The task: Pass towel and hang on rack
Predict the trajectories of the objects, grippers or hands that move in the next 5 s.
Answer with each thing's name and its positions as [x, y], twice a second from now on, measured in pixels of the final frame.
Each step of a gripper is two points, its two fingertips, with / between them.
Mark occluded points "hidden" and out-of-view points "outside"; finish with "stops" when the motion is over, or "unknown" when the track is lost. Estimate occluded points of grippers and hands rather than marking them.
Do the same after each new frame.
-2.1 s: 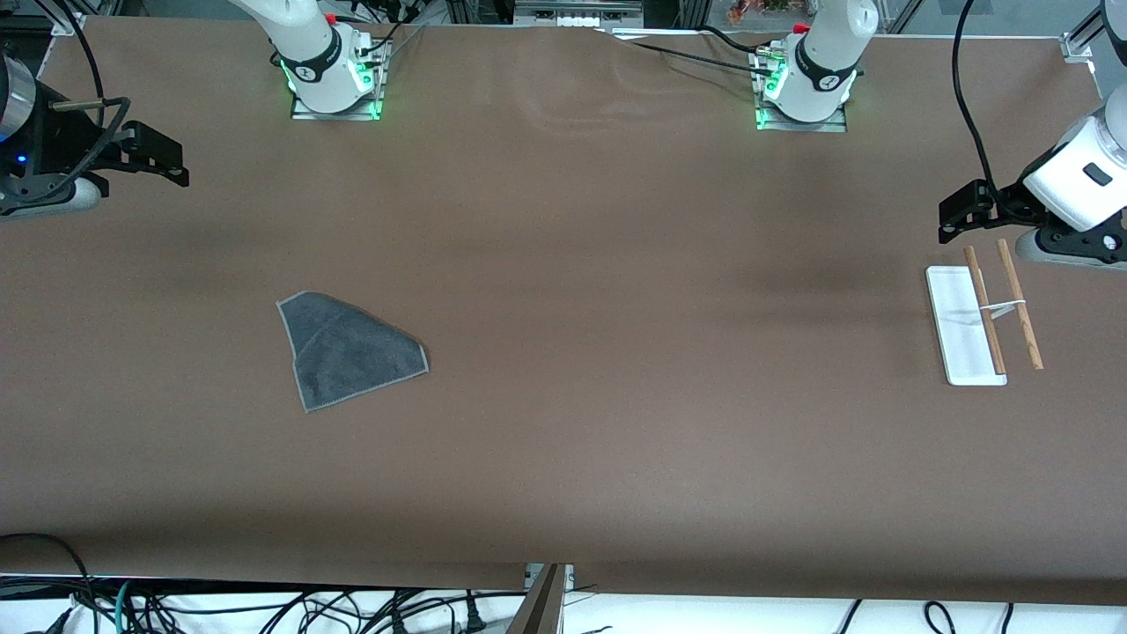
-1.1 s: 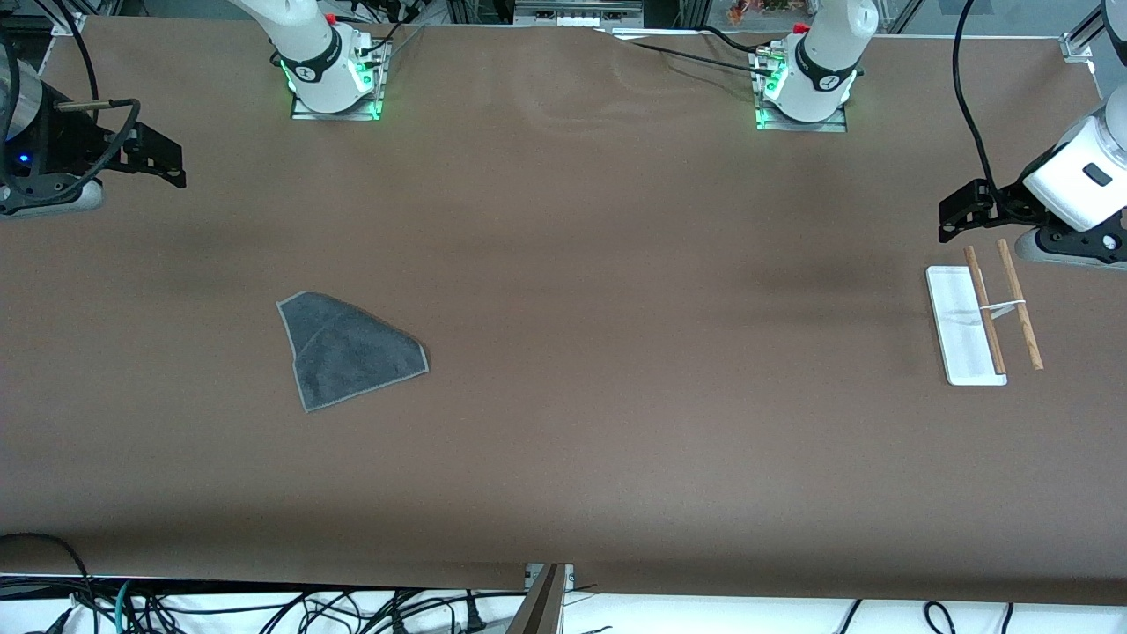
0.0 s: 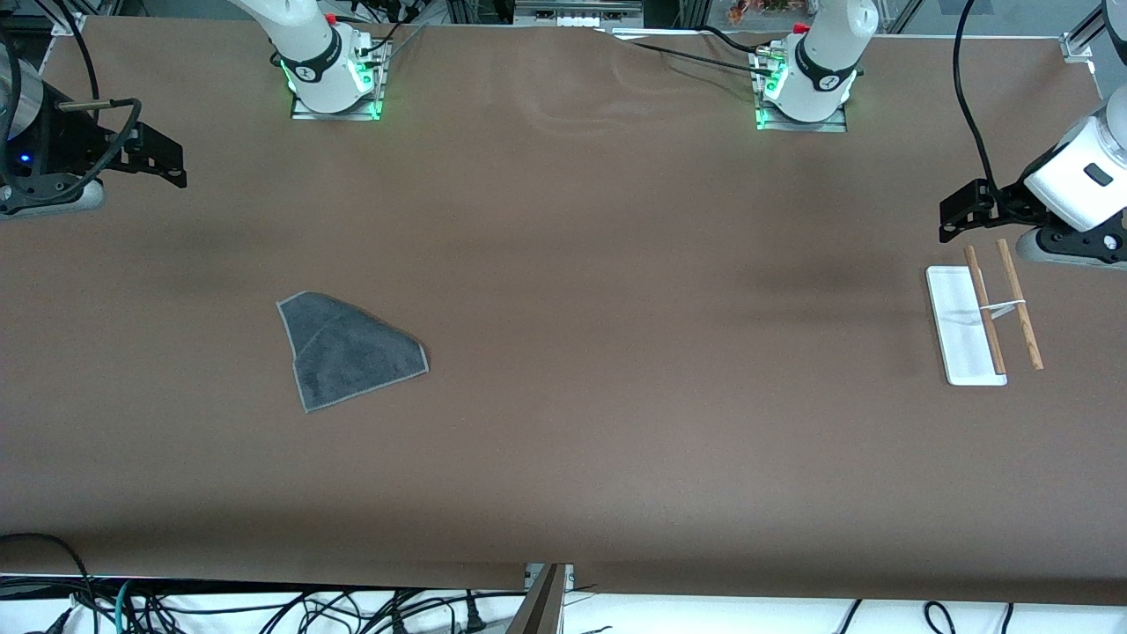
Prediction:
robot's right gripper: [105, 190]/[181, 181] [105, 190]/[181, 181] [105, 194]/[180, 186] [152, 254]/[215, 249] [207, 277]/[258, 277] [238, 300]/[284, 301] [255, 306]/[297, 308] [262, 304]/[298, 306] [268, 305]/[298, 306] [275, 308]/[288, 307] [282, 309]/[282, 309]

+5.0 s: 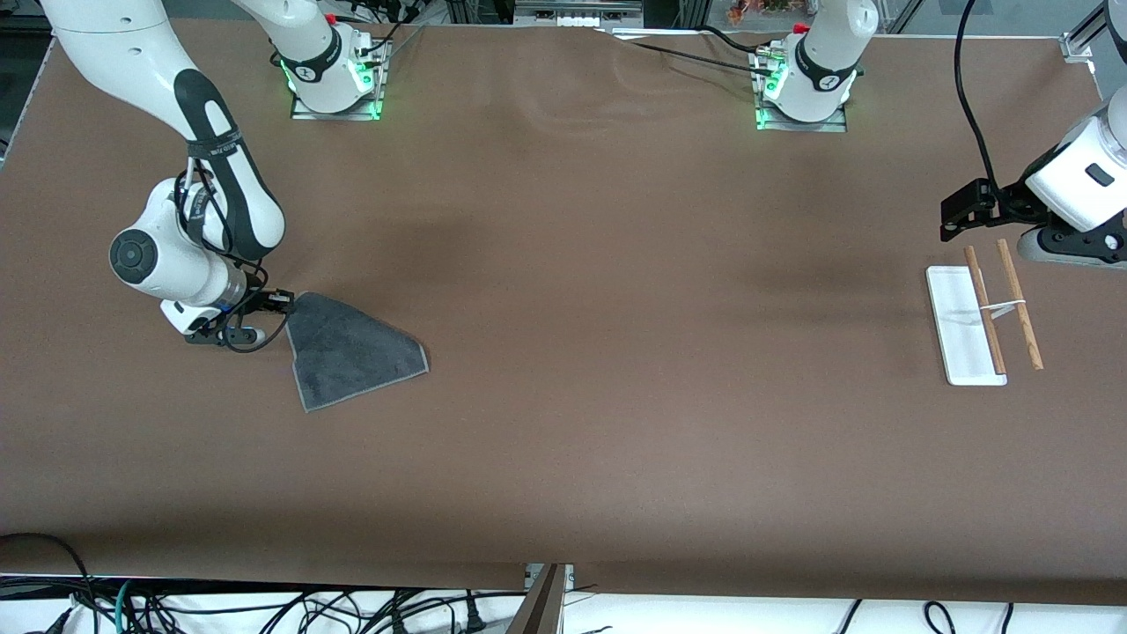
grey towel: [345, 352] [344, 353] [376, 313] [424, 276] [534, 256] [601, 239] [629, 248] [645, 247] [641, 249] [636, 257] [634, 267]
robot's left gripper: [945, 234]/[1019, 242] [945, 234]/[1019, 241] [932, 217]/[1004, 226] [900, 208]/[966, 221] [862, 208]/[923, 229] [791, 206]/[837, 247] [734, 202]/[755, 260] [709, 220]/[710, 282] [696, 242]/[692, 299] [663, 259]/[658, 310] [652, 267]/[648, 306]
robot's right gripper: [282, 309]/[283, 309] [268, 309]/[269, 309] [292, 274]/[293, 274] [396, 230]/[397, 230] [515, 196]/[516, 197] [602, 181]/[602, 181] [638, 184]/[639, 185] [660, 180]/[660, 181] [662, 178]/[663, 179] [662, 191]/[662, 192] [662, 209]/[662, 209]

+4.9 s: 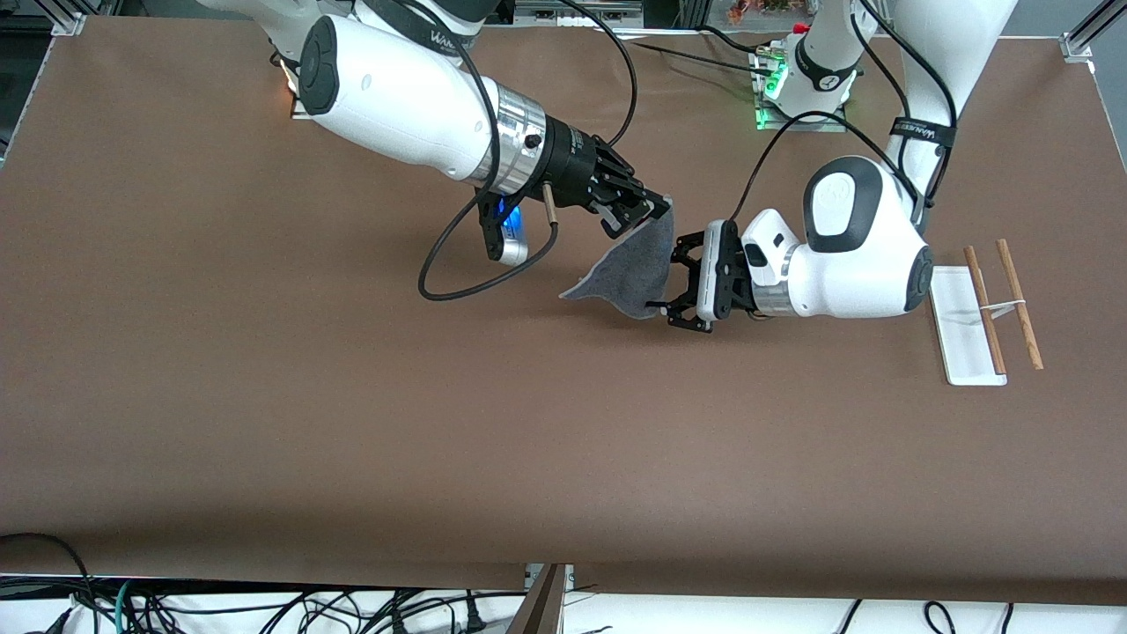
grey towel: [634, 269] [634, 262] [633, 265] [678, 307] [751, 323] [882, 337] [972, 340] [985, 327] [998, 314] [1006, 309] [995, 313]
robot's left gripper: [655, 262]/[651, 303] [640, 289]/[638, 299] [640, 294]/[640, 296] [664, 294]/[664, 296] [757, 299]/[756, 301] [920, 320]/[920, 321] [1043, 305]/[1043, 307] [1053, 281]/[1053, 283] [1076, 286]/[1076, 287] [1059, 311]/[1060, 313] [1066, 299]/[1072, 326]
robot's right gripper: [662, 209]/[662, 209] [662, 209]/[662, 209] [662, 209]/[663, 210] [659, 203]/[667, 222] [590, 231]/[606, 291] [433, 272]/[463, 316] [300, 272]/[355, 288] [182, 265]/[244, 263] [162, 251]/[228, 248] [160, 252]/[226, 248] [150, 252]/[217, 249]

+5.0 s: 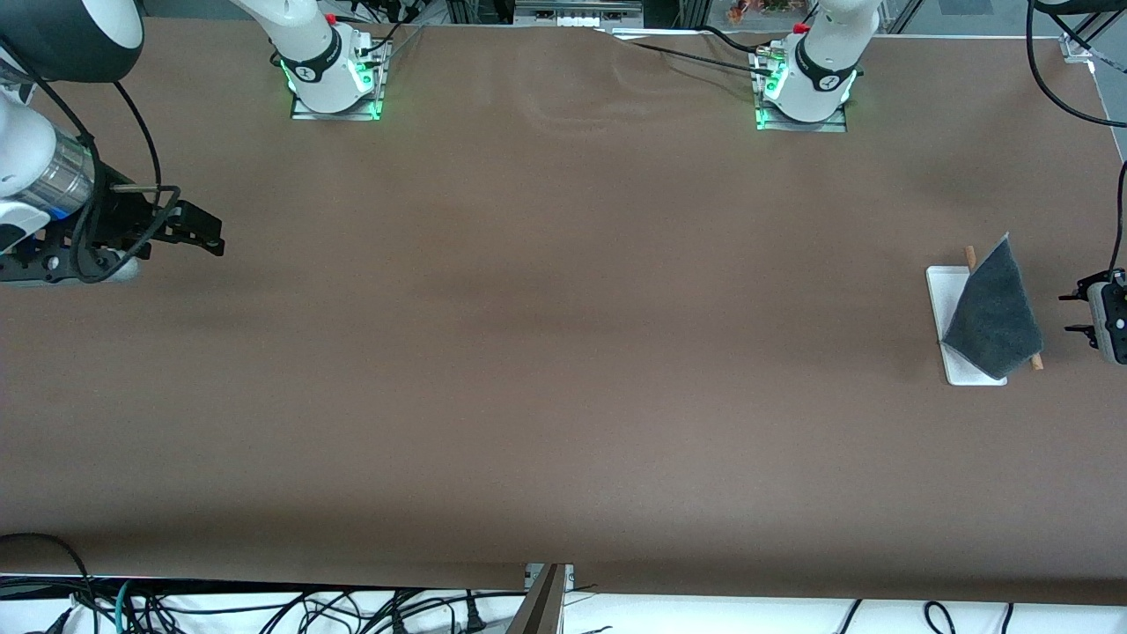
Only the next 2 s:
robot's left gripper: [1065, 299]/[1071, 326] [1105, 307]/outside [1061, 297]/[1100, 352] [970, 268]/[1028, 312] [942, 255]/[1013, 267]

